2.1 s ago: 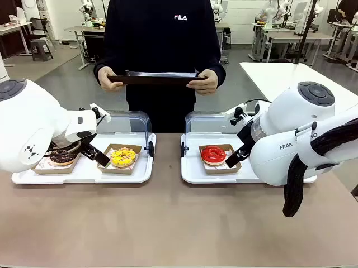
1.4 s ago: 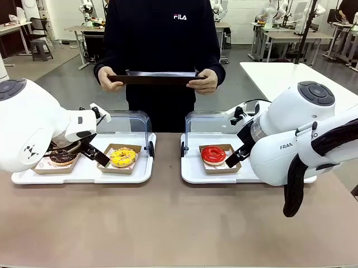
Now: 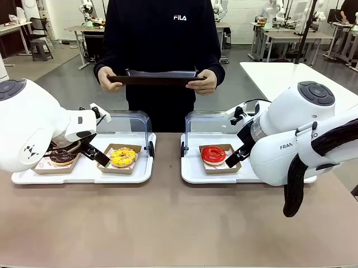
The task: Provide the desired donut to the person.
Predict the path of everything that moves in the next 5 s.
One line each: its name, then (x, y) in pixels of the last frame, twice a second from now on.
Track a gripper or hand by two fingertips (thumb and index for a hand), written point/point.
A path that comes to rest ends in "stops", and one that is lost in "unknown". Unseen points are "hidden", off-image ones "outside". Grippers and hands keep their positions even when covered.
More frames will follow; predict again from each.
dark serving tray: (157, 78) (157, 78) (157, 76) (157, 76) (158, 76) (157, 77) (156, 77) (157, 77) (167, 78) (173, 79) (173, 79)
hand on the left: (116, 76)/(123, 84) (116, 75)/(123, 83) (116, 73)/(123, 82) (116, 73)/(123, 81) (117, 73)/(124, 81) (116, 74)/(122, 83) (115, 74)/(121, 82) (114, 74)/(121, 82) (124, 77)/(124, 96) (126, 91)/(118, 109) (124, 95)/(117, 111)
hand on the right: (197, 76)/(188, 83) (198, 76)/(189, 83) (198, 74)/(189, 81) (198, 73)/(189, 80) (199, 73)/(189, 80) (198, 74)/(187, 81) (198, 74)/(188, 81) (197, 75)/(192, 83) (206, 78)/(209, 85) (212, 80)/(215, 87) (212, 79)/(215, 86)
robot's left gripper: (108, 165)/(89, 153) (106, 157)/(88, 146) (61, 128)/(49, 116) (22, 121)/(14, 107) (10, 125)/(2, 111) stops
robot's right gripper: (247, 152)/(228, 165) (258, 138)/(242, 153) (298, 118)/(290, 136) (322, 113)/(318, 130) (323, 118)/(320, 134) (322, 116)/(319, 133) (321, 116)/(318, 133) (325, 116)/(321, 133) stops

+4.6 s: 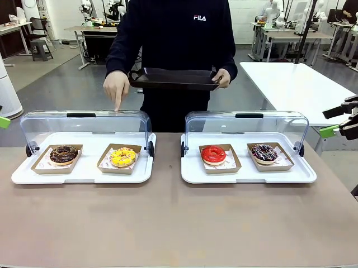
hand on the left: (125, 95)/(116, 111) (124, 95)/(117, 111) (122, 96)/(117, 111) (122, 98)/(117, 111) (120, 99)/(117, 111) stops
robot's left gripper: (8, 126)/(1, 112) (8, 126)/(1, 112) (8, 126)/(1, 112) (60, 154)/(59, 134) (85, 167)/(90, 147) (93, 168)/(101, 149) (96, 176)/(103, 157) (99, 176)/(106, 158) (101, 174)/(106, 162) (106, 174)/(108, 168) (107, 167)/(107, 167)

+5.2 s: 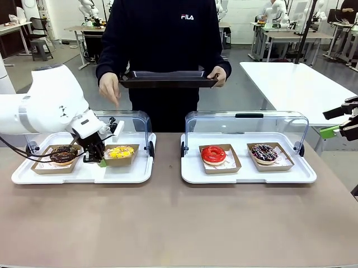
yellow donut in cardboard box: (120, 155) (96, 148) (77, 141) (75, 134) (73, 126) (72, 121) (72, 121) (72, 121) (73, 120) (73, 119) (112, 96)
dark serving tray: (168, 80) (165, 81) (162, 82) (162, 82) (162, 82) (163, 83) (165, 97) (165, 102) stops
hand on the left: (118, 96)/(118, 107) (120, 87)/(119, 97) (121, 80)/(119, 90) (122, 81)/(120, 91) (122, 81)/(120, 91) (121, 84)/(116, 92) (111, 93)/(107, 101) (109, 96)/(106, 104) stops
hand on the right: (208, 78)/(213, 85) (206, 80)/(210, 88) (204, 83)/(208, 89) (204, 82)/(208, 89) (204, 82)/(208, 88) (207, 77)/(211, 85) (215, 92)/(222, 99) (218, 98)/(224, 105) stops
robot's left gripper: (105, 166)/(105, 166) (79, 175)/(80, 175) (48, 152)/(48, 151) (48, 144)/(48, 143) (46, 141)/(47, 140) (46, 141)/(47, 140) (46, 141)/(47, 140) (46, 141)/(47, 140) (46, 141)/(47, 140) (47, 139)/(48, 138) (96, 94)/(97, 94)

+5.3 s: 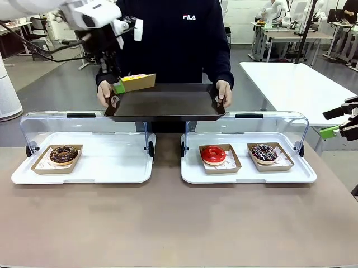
yellow donut in cardboard box: (136, 83) (139, 94) (139, 97) (140, 100) (140, 102) (140, 101) (140, 95) (141, 89) (142, 88) (142, 86) (139, 85)
dark serving tray: (165, 103) (165, 103) (165, 103) (165, 103) (165, 103) (165, 102) (165, 96) (164, 91) (164, 89) (164, 87) (161, 86)
hand on the left: (107, 96)/(106, 106) (107, 96)/(106, 106) (107, 96)/(106, 106) (107, 96)/(106, 106) (107, 97)/(106, 106) (107, 96)/(106, 106) (109, 92)/(107, 101) (113, 88)/(110, 96) (118, 86)/(112, 94) (121, 85)/(114, 92) (118, 84)/(111, 90)
hand on the right: (220, 98)/(225, 107) (220, 98)/(225, 107) (220, 95)/(225, 107) (220, 92)/(225, 107) (220, 90)/(225, 107) (220, 90)/(225, 106) (217, 85)/(222, 99) (214, 83)/(218, 94) (211, 85)/(215, 92) (208, 86)/(212, 90) (206, 82)/(207, 92)
robot's left gripper: (124, 92)/(124, 92) (125, 102)/(125, 102) (127, 106)/(128, 103) (126, 104)/(129, 97) (119, 102)/(125, 93) (118, 101)/(125, 91) (118, 100)/(125, 90) (118, 100)/(125, 90) (97, 105)/(105, 96) (47, 134)/(51, 118) (23, 127)/(20, 110)

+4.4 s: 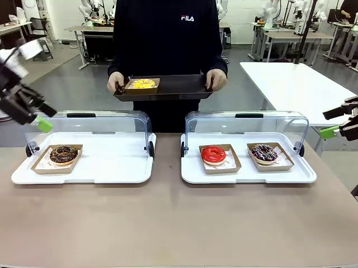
yellow donut in cardboard box: (142, 87) (140, 85) (137, 83) (137, 83) (138, 83) (140, 82) (142, 82) (140, 81) (134, 82) (125, 82) (126, 82)
dark serving tray: (164, 88) (162, 86) (159, 85) (158, 85) (159, 85) (160, 84) (162, 84) (159, 84) (153, 85) (145, 86) (146, 84)
hand on the left: (121, 85)/(115, 92) (119, 84)/(112, 90) (116, 83)/(109, 88) (116, 83)/(108, 88) (118, 81)/(110, 87) (120, 81)/(112, 87) (121, 81)/(114, 87) (120, 80)/(112, 85) (113, 80)/(107, 86) (104, 80)/(98, 87) (105, 80)/(98, 86)
hand on the right: (208, 87)/(213, 90) (207, 83)/(208, 91) (205, 79)/(203, 93) (203, 81)/(204, 93) (202, 84)/(207, 90) (203, 85)/(208, 88) (205, 85)/(210, 88) (202, 80)/(206, 89) (206, 96)/(213, 105) (204, 99)/(210, 112) (204, 100)/(210, 112)
robot's left gripper: (53, 129)/(59, 114) (25, 128)/(22, 111) (22, 130)/(20, 112) (9, 132)/(10, 112) (6, 128)/(7, 108) (6, 123)/(7, 103) stops

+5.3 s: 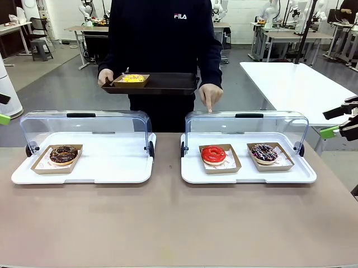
red donut in cardboard box: (219, 159) (219, 159) (219, 159) (219, 159) (219, 159) (219, 159) (219, 159) (224, 158) (229, 157) (236, 151) (248, 130)
hand on the right: (203, 101)/(210, 112) (204, 102)/(209, 112) (203, 101)/(208, 112) (202, 100)/(208, 112) (201, 100)/(207, 112) (201, 100)/(207, 112) (200, 99)/(207, 112) (200, 99)/(207, 112) (199, 99)/(207, 112) (199, 97)/(205, 109) (197, 89)/(197, 97)
robot's right gripper: (324, 117)/(320, 135) (259, 123)/(258, 143) (245, 144)/(248, 164) (243, 146)/(247, 166) (233, 154)/(236, 174) (232, 155)/(236, 174) (232, 159)/(235, 173) (232, 166)/(233, 169) (237, 167)/(237, 167) (255, 164)/(255, 165) (277, 141)/(277, 142)

